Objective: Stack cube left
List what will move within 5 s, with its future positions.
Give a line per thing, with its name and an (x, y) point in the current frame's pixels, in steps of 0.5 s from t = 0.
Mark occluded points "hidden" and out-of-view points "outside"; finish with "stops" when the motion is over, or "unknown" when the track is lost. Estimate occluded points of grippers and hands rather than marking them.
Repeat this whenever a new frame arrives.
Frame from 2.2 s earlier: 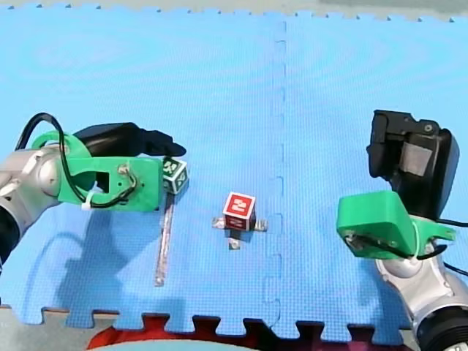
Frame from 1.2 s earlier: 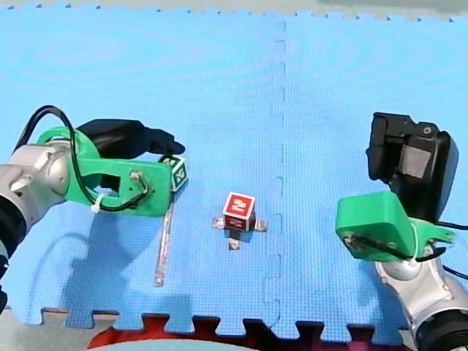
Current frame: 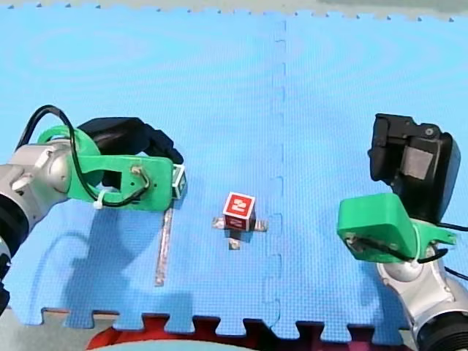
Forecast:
green cube with white markings: (171, 181) (174, 191) (175, 193) (180, 165) (188, 104) (195, 97) (220, 127) (228, 154) (233, 170) (236, 177) (237, 182)
robot's left hand: (138, 195) (141, 199) (140, 199) (155, 159) (150, 111) (150, 107) (183, 141) (191, 161) (193, 173) (198, 180) (200, 185)

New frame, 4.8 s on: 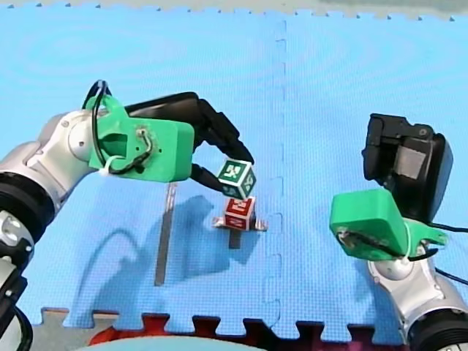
green cube with white markings: (237, 179) (238, 186) (237, 186) (236, 188) (236, 191) (238, 193) stops
robot's left hand: (199, 182) (201, 189) (200, 190) (200, 191) (200, 194) (203, 197) (205, 198) (204, 198) (205, 201) (226, 199) (236, 177)

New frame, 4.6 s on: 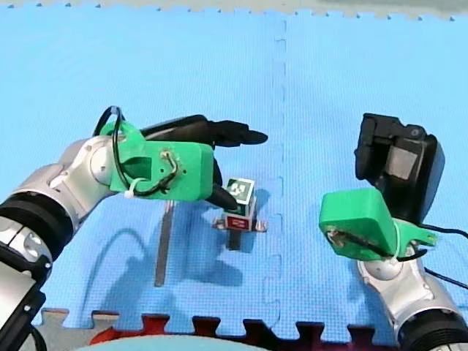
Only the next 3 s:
robot's left hand: (230, 198) (231, 166) (169, 113) (116, 109) (120, 107) (97, 90) (77, 90)
robot's right hand: (348, 138) (348, 138) (352, 142) (357, 145) (376, 148) (395, 150) (399, 152)

